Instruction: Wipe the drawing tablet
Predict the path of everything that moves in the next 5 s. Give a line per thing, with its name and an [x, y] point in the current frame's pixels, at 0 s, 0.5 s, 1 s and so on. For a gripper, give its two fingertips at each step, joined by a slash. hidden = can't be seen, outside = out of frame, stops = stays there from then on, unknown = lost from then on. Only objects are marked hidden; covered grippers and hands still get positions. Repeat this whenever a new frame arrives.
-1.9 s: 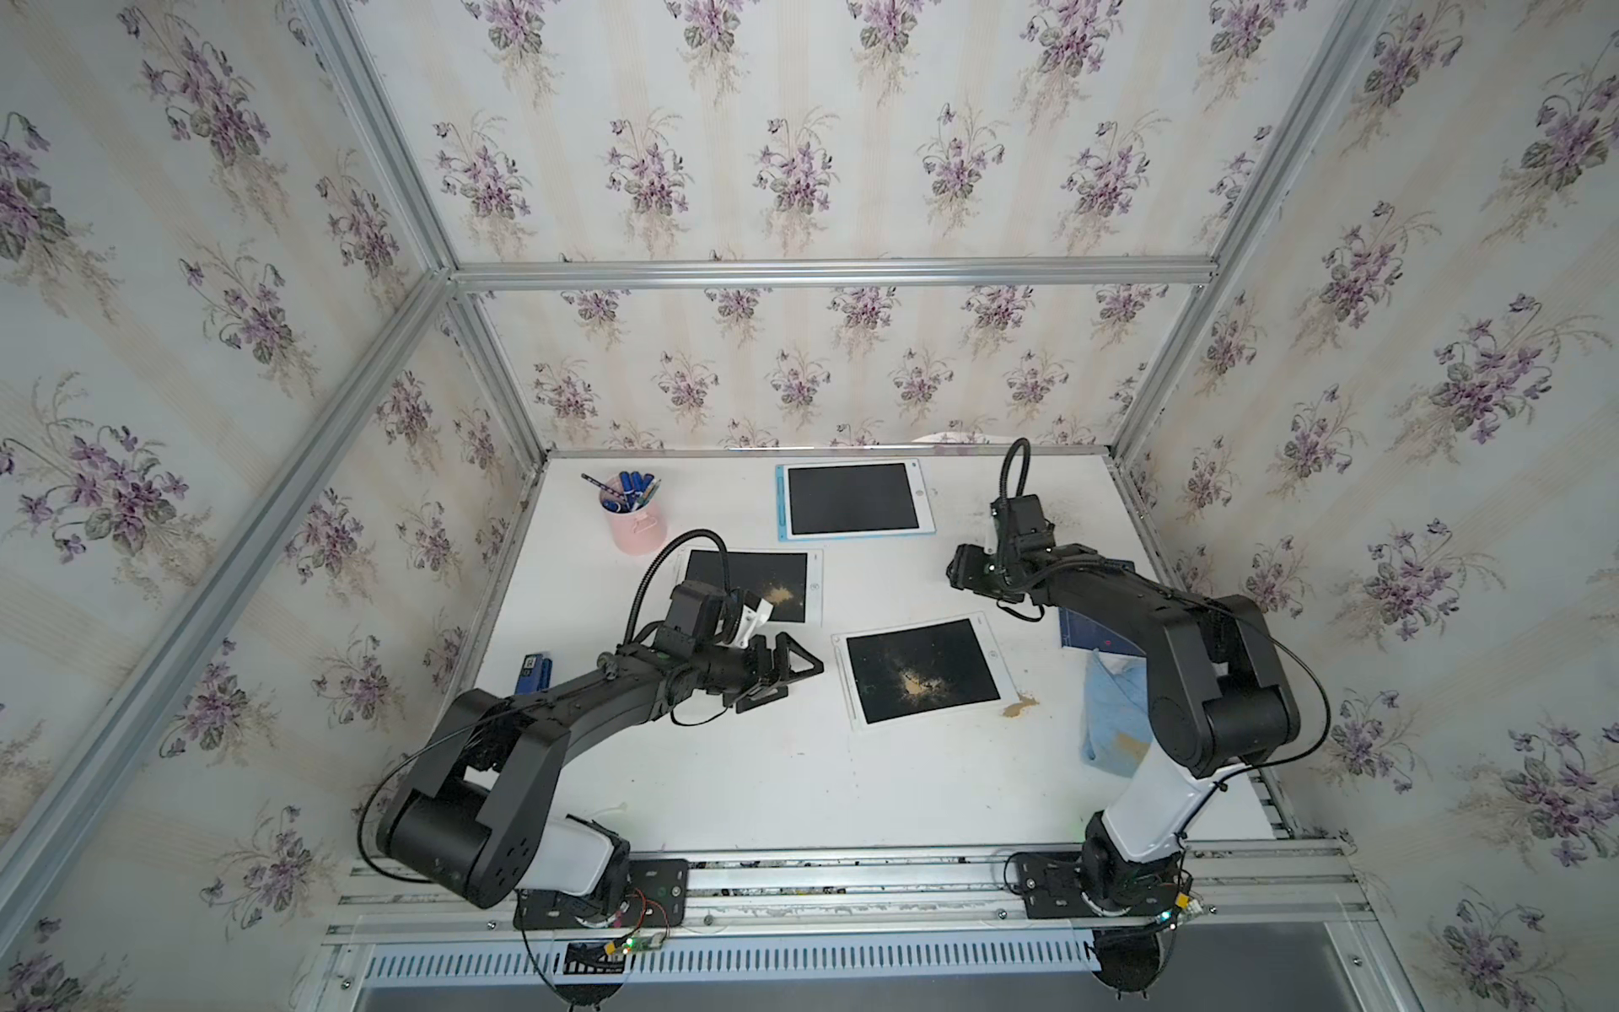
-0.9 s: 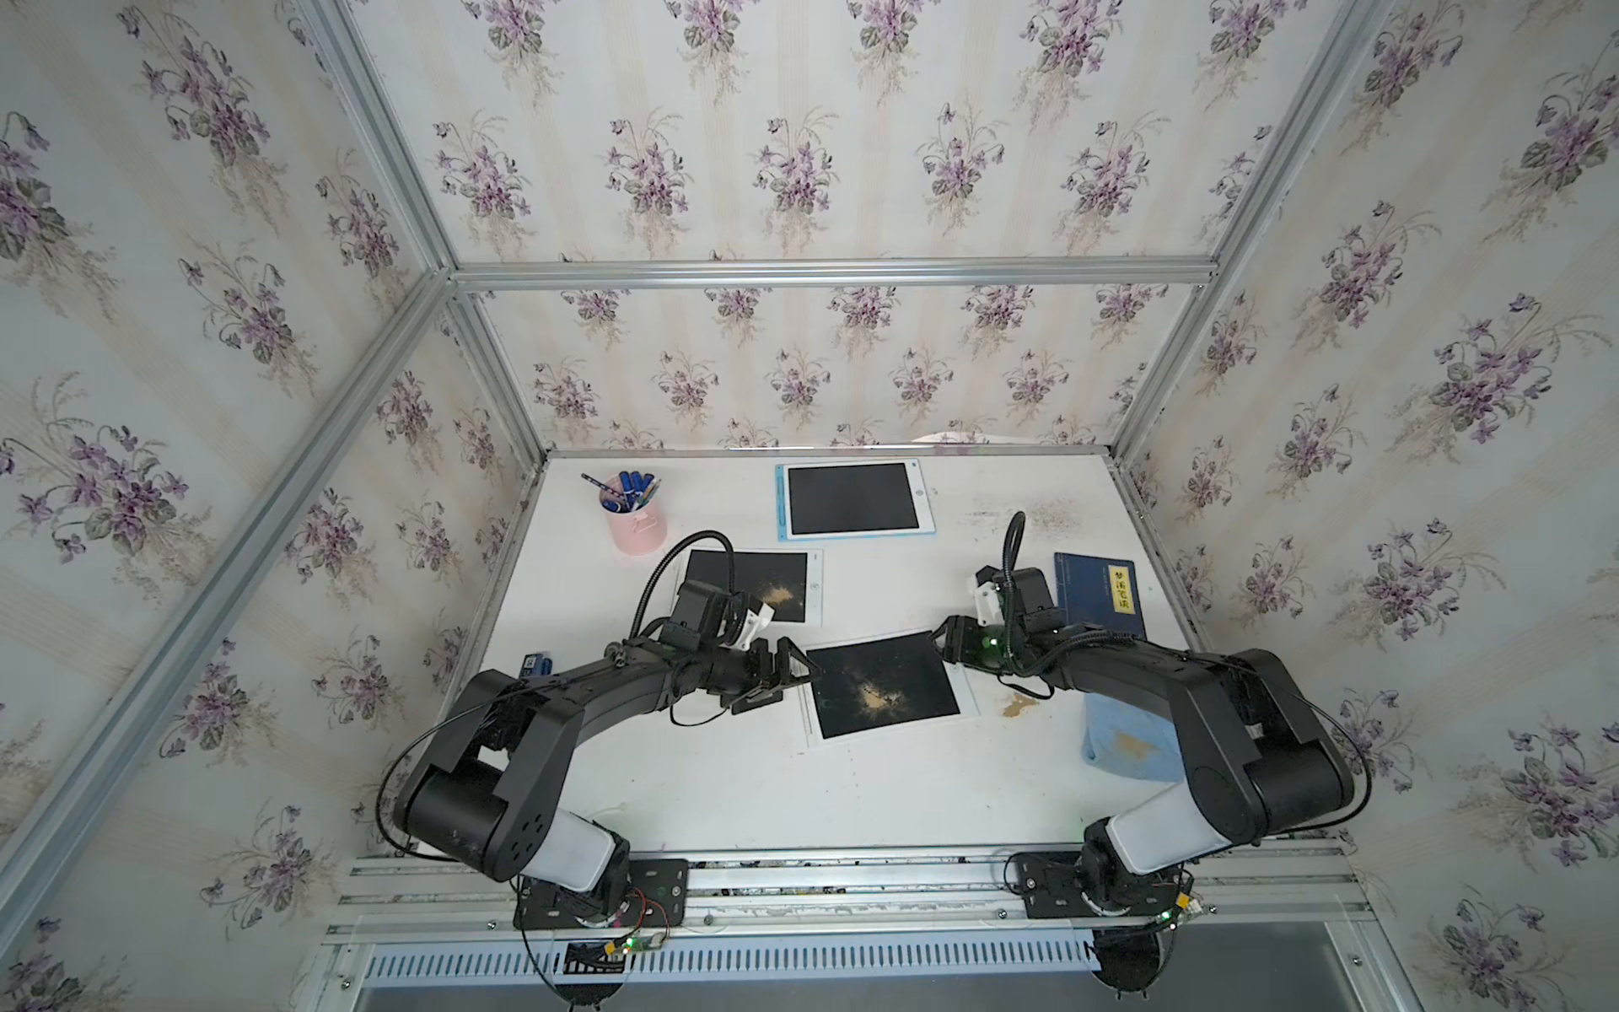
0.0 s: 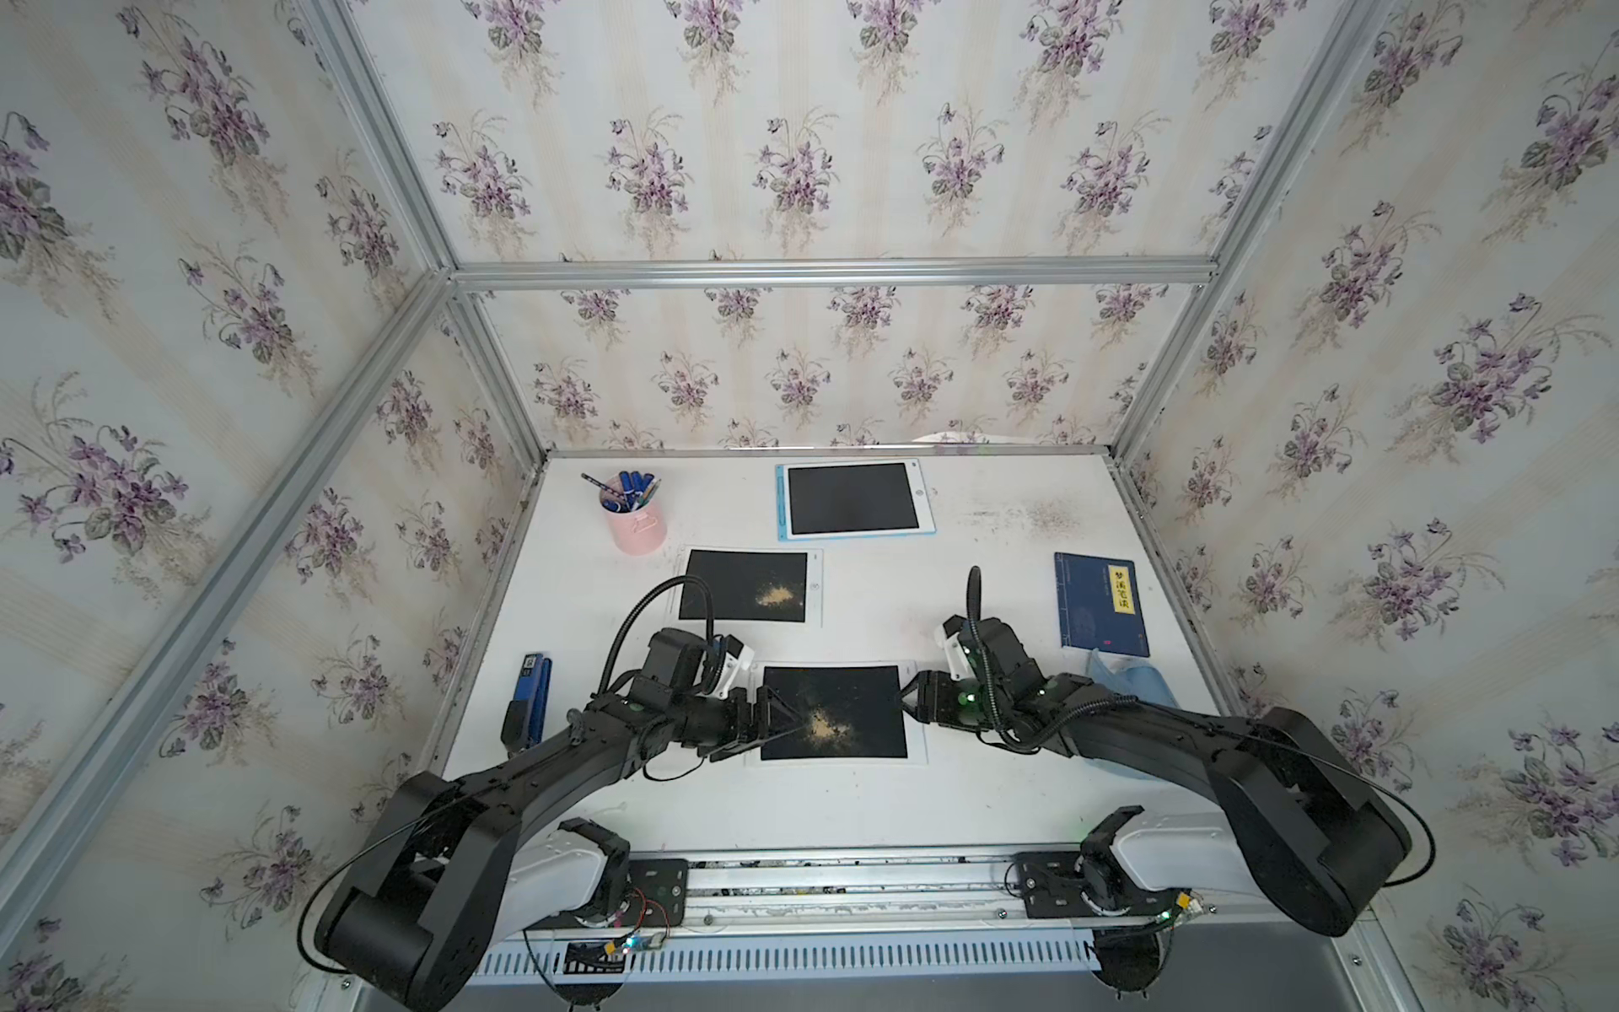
light blue cloth: [1141, 719] [1141, 719] [1141, 719] [1141, 719] [1141, 719] [1141, 719] [1146, 715] [1149, 704] [1144, 710] [1135, 670] [1054, 614]
robot's left gripper: [765, 739]/[801, 723] [768, 682]/[805, 675] [780, 669]/[816, 661] [784, 663]/[821, 651] [779, 659]/[819, 639] [775, 657]/[817, 632] [784, 641]/[825, 619] [792, 637]/[833, 619] [784, 647]/[826, 635] [779, 650]/[820, 641] [748, 646]/[793, 639]
robot's right gripper: [898, 701]/[927, 707] [984, 626]/[1020, 645] [1133, 660]/[1177, 716] [1147, 686]/[1192, 751] [1144, 686]/[1185, 748] [1127, 699]/[1162, 749] [1121, 707]/[1154, 752] [1136, 714]/[1136, 715] [1131, 720]/[1133, 723] [1151, 678]/[1153, 681] [1066, 609]/[1068, 611]

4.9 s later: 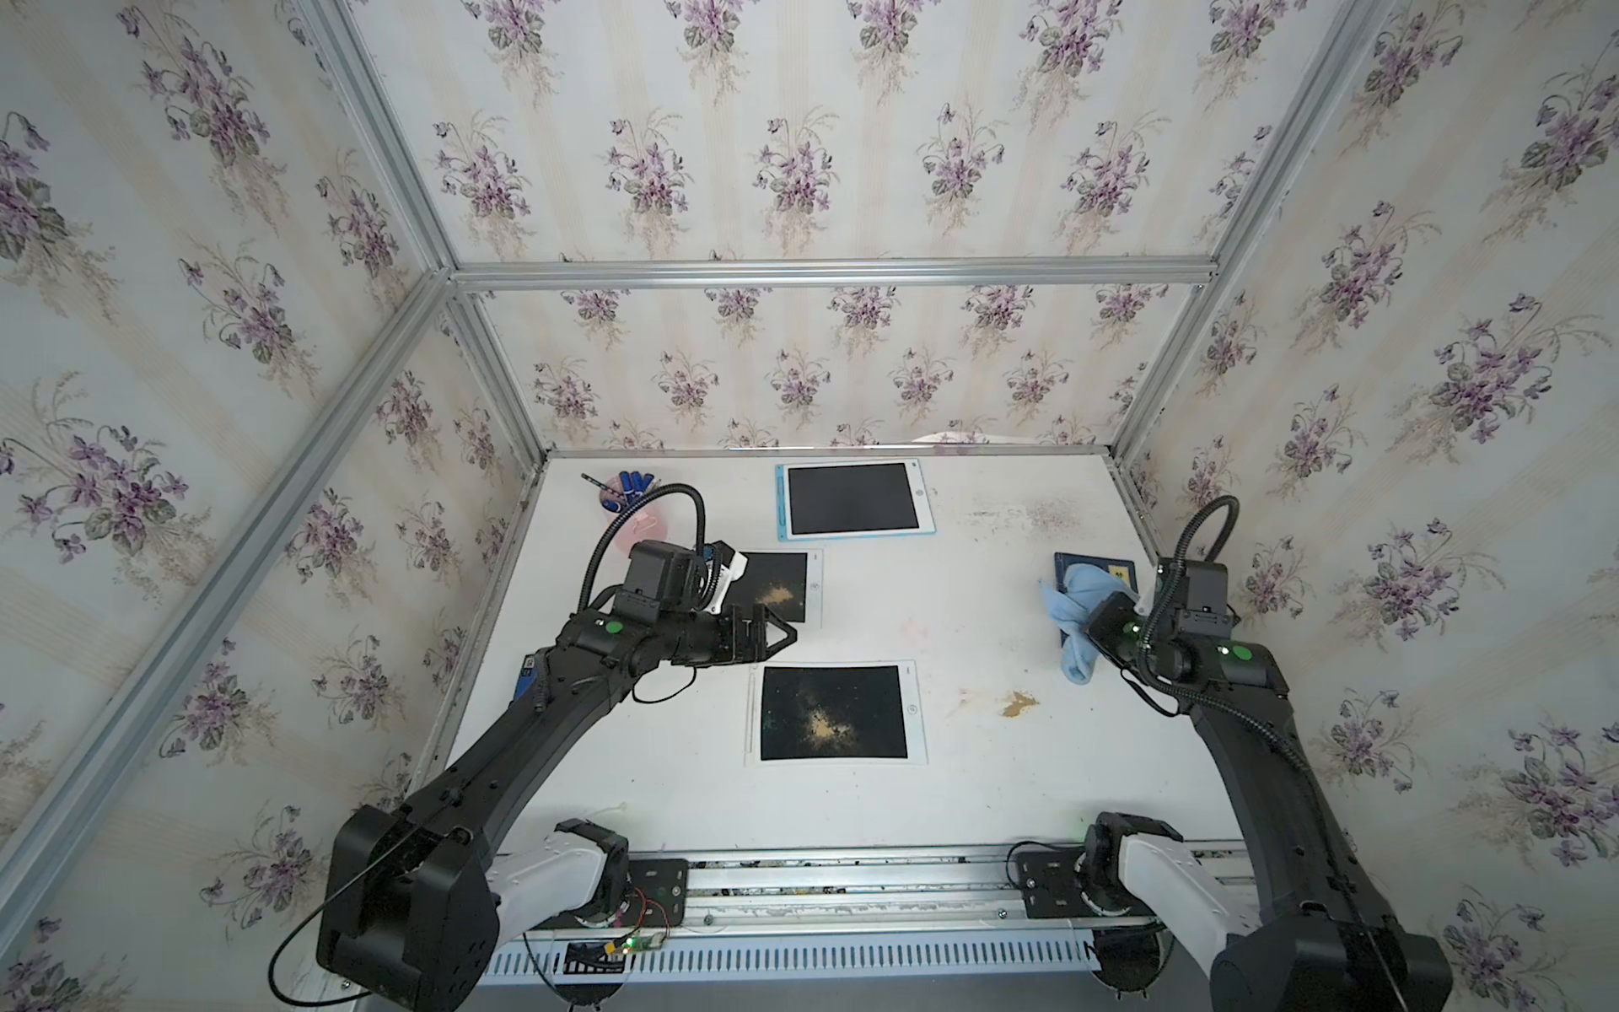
light blue cloth: [1083, 615] [865, 612] [784, 648] [779, 657] [780, 663] [784, 668] [789, 673] [791, 687] [793, 700] [796, 707] [814, 701]
robot's left gripper: [750, 642]/[794, 635] [736, 687]/[781, 672] [746, 707]/[748, 707] [744, 732]/[748, 731] [740, 736]/[763, 733] [733, 730]/[750, 729] [736, 730]/[750, 729] [739, 725]/[757, 722] [746, 725]/[759, 723] [746, 725]/[759, 724] [755, 715]/[767, 714]
robot's right gripper: [1089, 623]/[1092, 625] [874, 615]/[877, 615] [792, 650]/[795, 649] [779, 674]/[781, 673] [795, 668]/[798, 667] [794, 672]/[797, 671] [791, 680]/[794, 679] [790, 682]/[793, 681] [782, 701]/[785, 700] [783, 718]/[786, 717] [817, 705]/[820, 704]

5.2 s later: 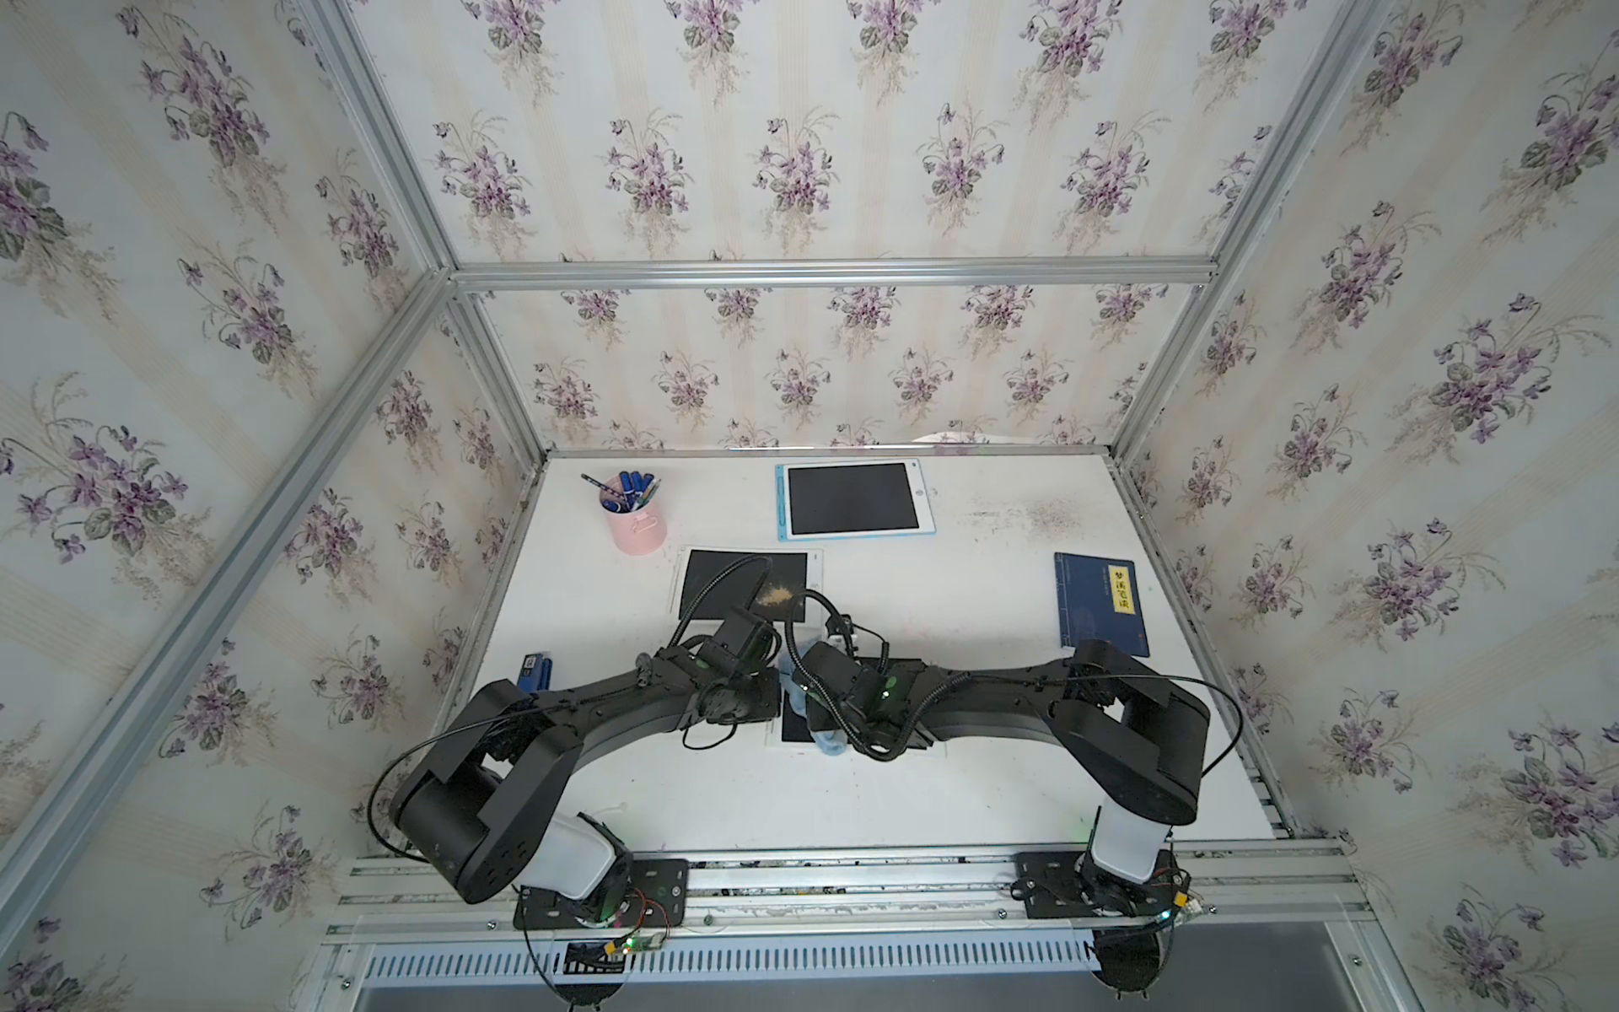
light blue cloth: [825, 696] [890, 675] [936, 663] [920, 663] [926, 667] [946, 674] [944, 665] [886, 701] [922, 698] [817, 722] [817, 730]
robot's right gripper: [829, 701]/[831, 701] [876, 689]/[879, 690] [1006, 683]/[1009, 684] [940, 648]/[943, 648] [867, 709]/[869, 708] [915, 726]/[919, 725] [942, 679]/[946, 679] [875, 716]/[879, 715] [925, 680]/[928, 680] [842, 727]/[845, 726] [900, 682]/[904, 682]

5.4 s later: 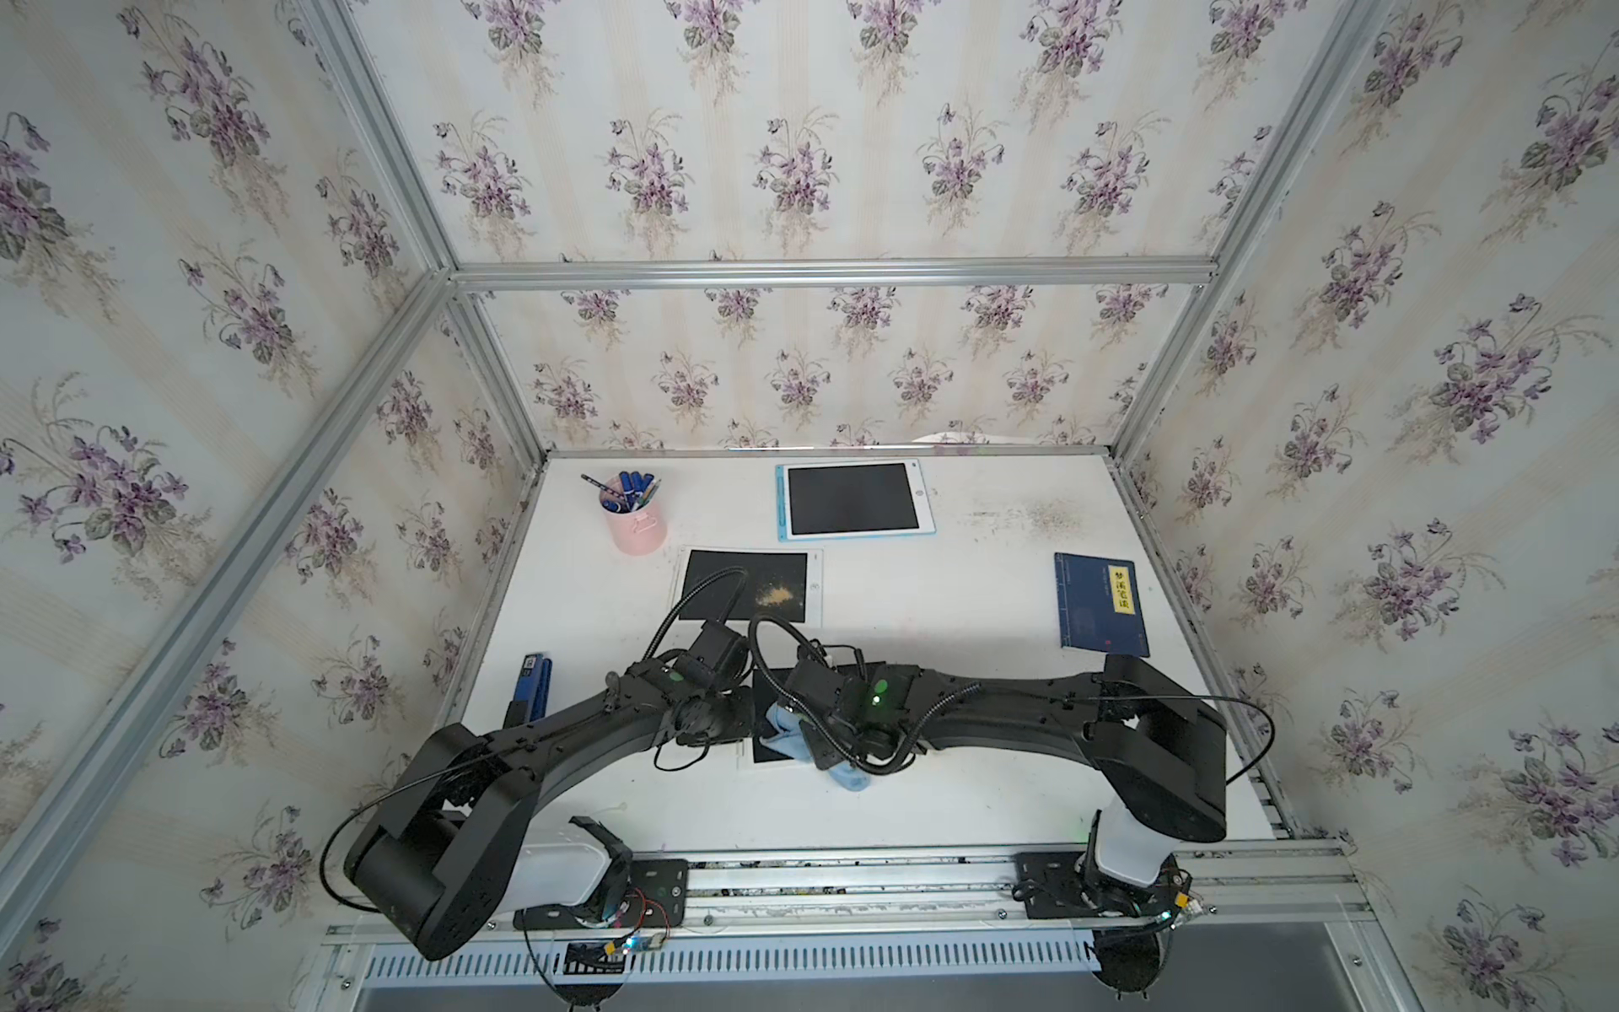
white-framed drawing tablet: [825, 711] [825, 711] [825, 711] [825, 711] [825, 711] [825, 711] [815, 715] [814, 710] [813, 693] [842, 647] [862, 654]
light blue cloth: [817, 736] [952, 679] [1068, 592] [1051, 583] [1040, 576] stops
robot's left gripper: [733, 727]/[742, 726] [730, 728]/[739, 727] [724, 706]/[759, 702] [724, 696]/[759, 687] [735, 709]/[765, 696] [723, 731]/[756, 717] [748, 735]/[768, 723] [743, 718]/[761, 704] [757, 704]/[759, 702] [777, 578]/[781, 580] [807, 651]/[809, 657]
robot's right gripper: [826, 729]/[829, 728] [960, 678]/[963, 678] [1073, 589]/[1076, 591] [1022, 550]/[1075, 580] [905, 626]/[943, 630] [889, 689]/[917, 693] [874, 696]/[895, 700] [875, 695]/[896, 700] [876, 693]/[895, 698] [997, 537]/[1035, 559] [1039, 566]/[1075, 591]

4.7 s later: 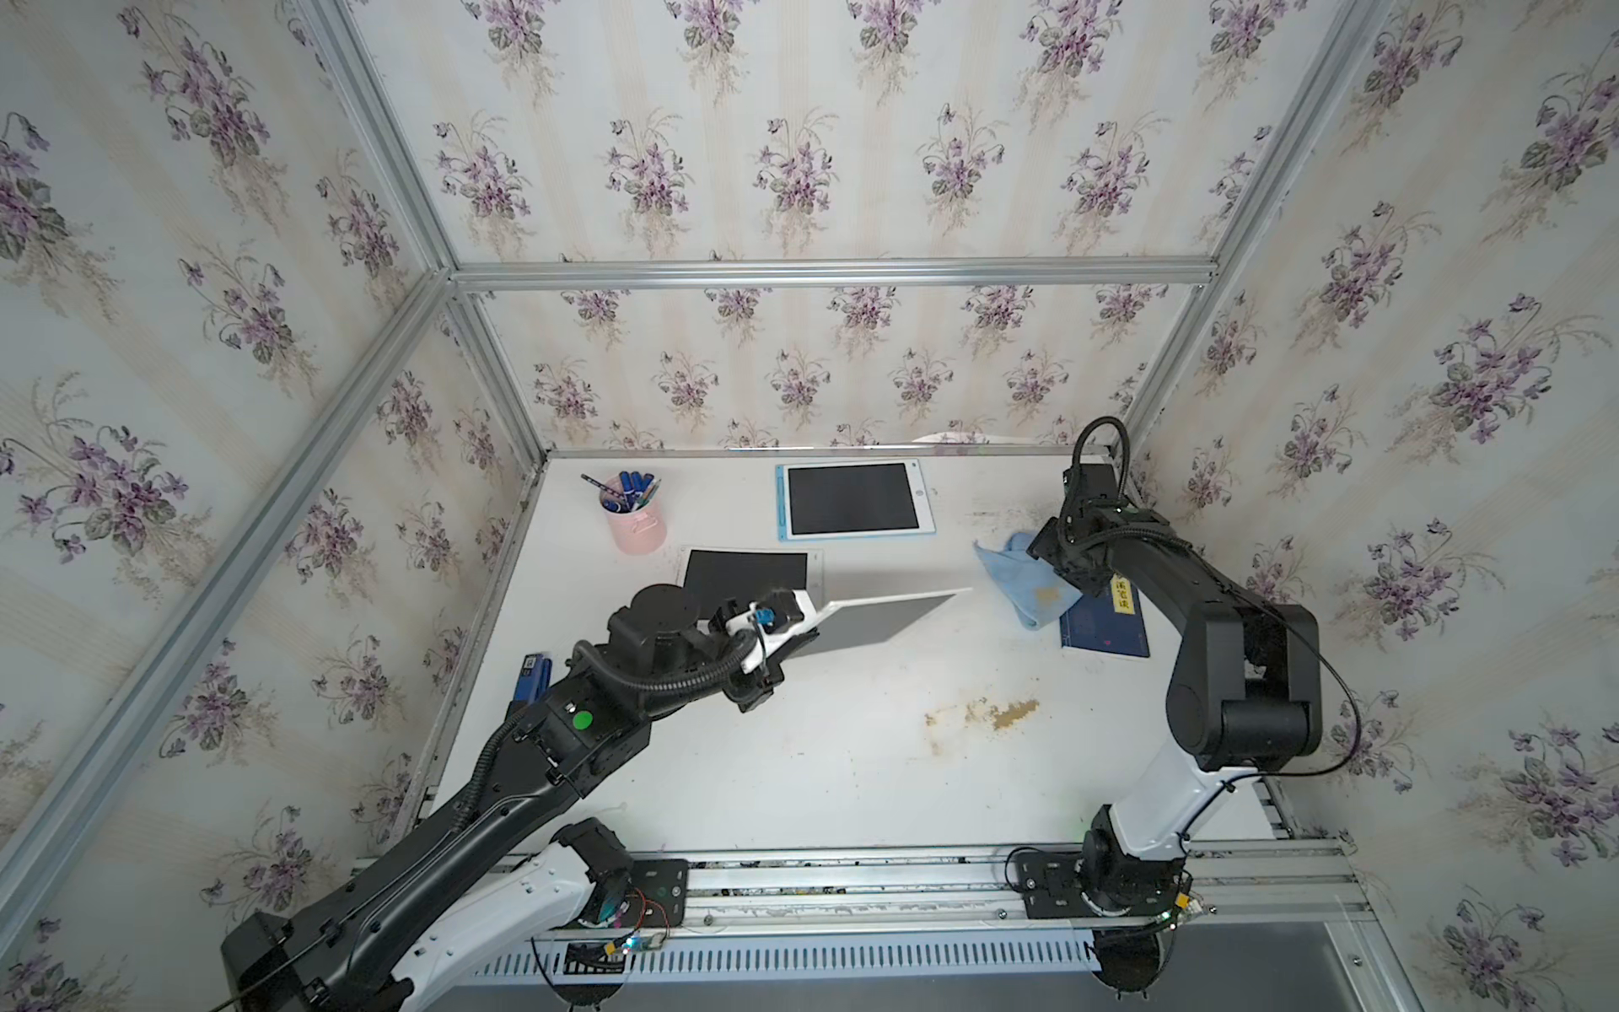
white-framed drawing tablet: [865, 620] [859, 683] [852, 729] [841, 747] [825, 758] [815, 762] [812, 765] [809, 767] [809, 762] [808, 754] [807, 749]
light blue cloth: [1032, 577] [1027, 578] [1020, 574] [972, 589] [893, 661] [840, 734] [837, 726] [846, 723] [841, 762] [882, 739] [881, 709]
robot's left gripper: [812, 624]/[815, 630] [822, 694]/[821, 699] [826, 747]/[823, 751] [817, 760]/[814, 763] [800, 771]/[797, 775] [784, 779]/[780, 782] [771, 791]/[767, 794] [784, 781]/[780, 784] stops
robot's right gripper: [1040, 551]/[1078, 577] [1034, 565]/[1069, 588] [1022, 582]/[1031, 588] [962, 574]/[965, 574] [903, 685]/[906, 683] [841, 758]/[843, 755] [798, 783]/[799, 781] [872, 714]/[875, 713] [822, 826]/[823, 823] [911, 754]/[913, 754] [898, 697]/[901, 697]

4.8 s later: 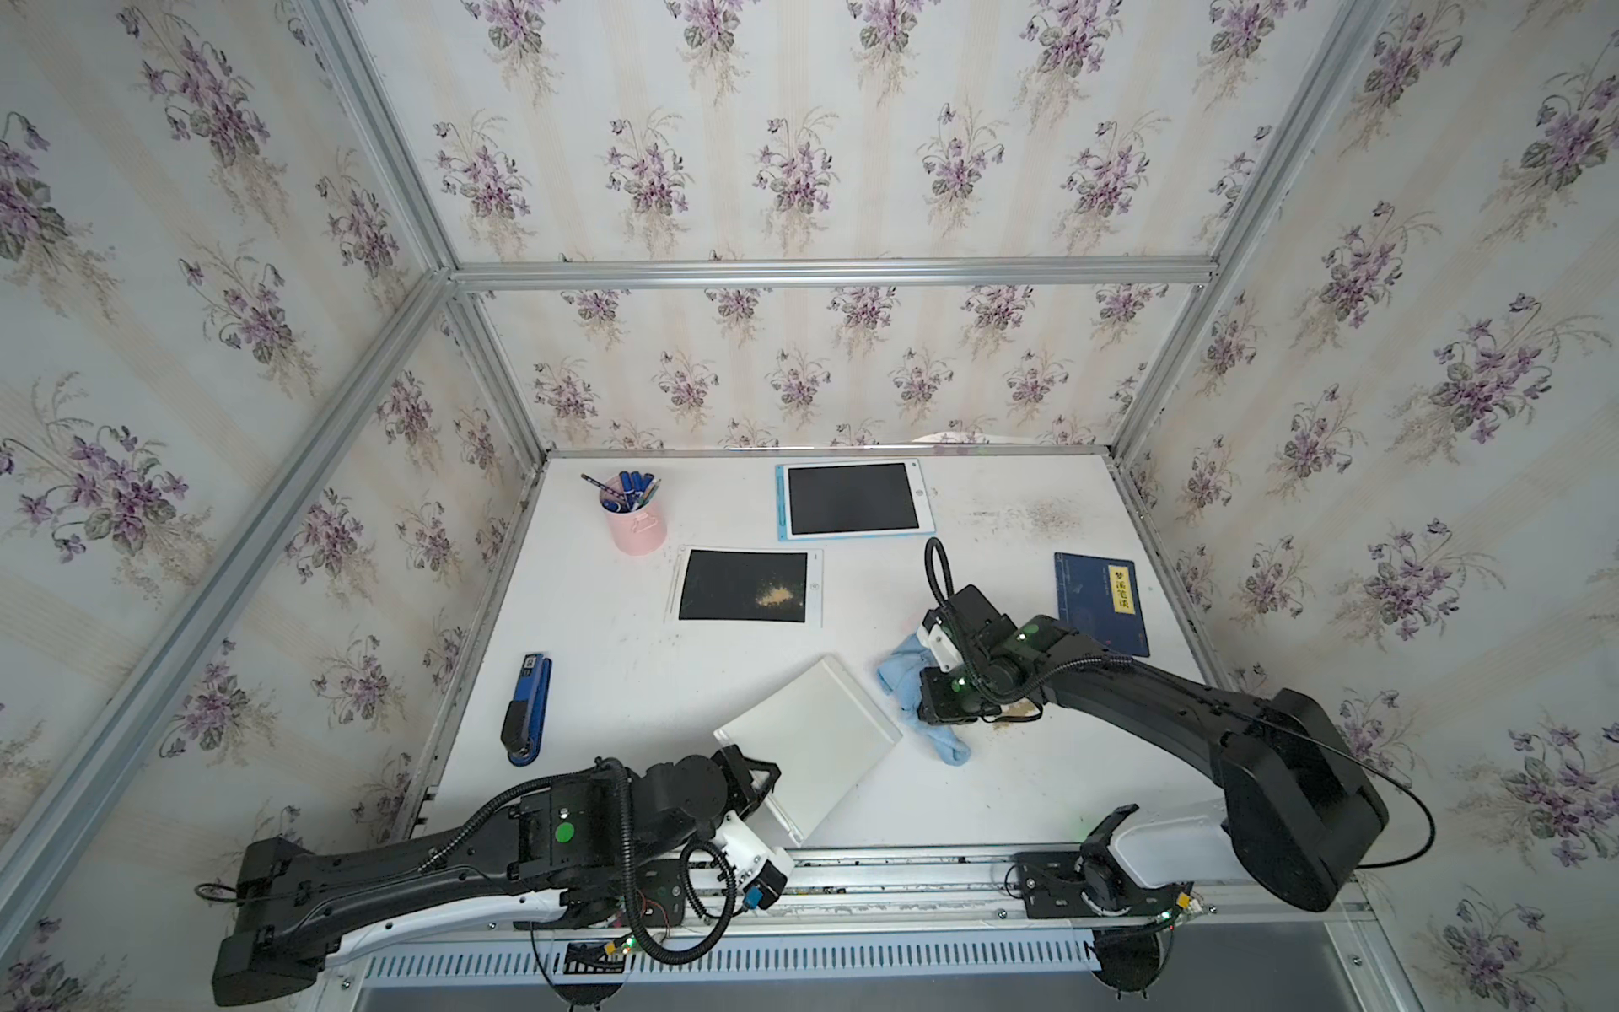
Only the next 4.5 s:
light blue cloth: [921, 696] [822, 729] [875, 716] [846, 682] [841, 668] [851, 668] [810, 729] [794, 745] [786, 745] [779, 746]
robot's right gripper: [921, 713]/[924, 713] [829, 755]/[831, 753] [882, 743]/[885, 742] [874, 657]/[877, 656] [792, 731]/[794, 730] [849, 685]/[851, 684] [804, 752]/[806, 751] [878, 724]/[880, 724] [840, 668]/[842, 668] [780, 776]/[782, 774]

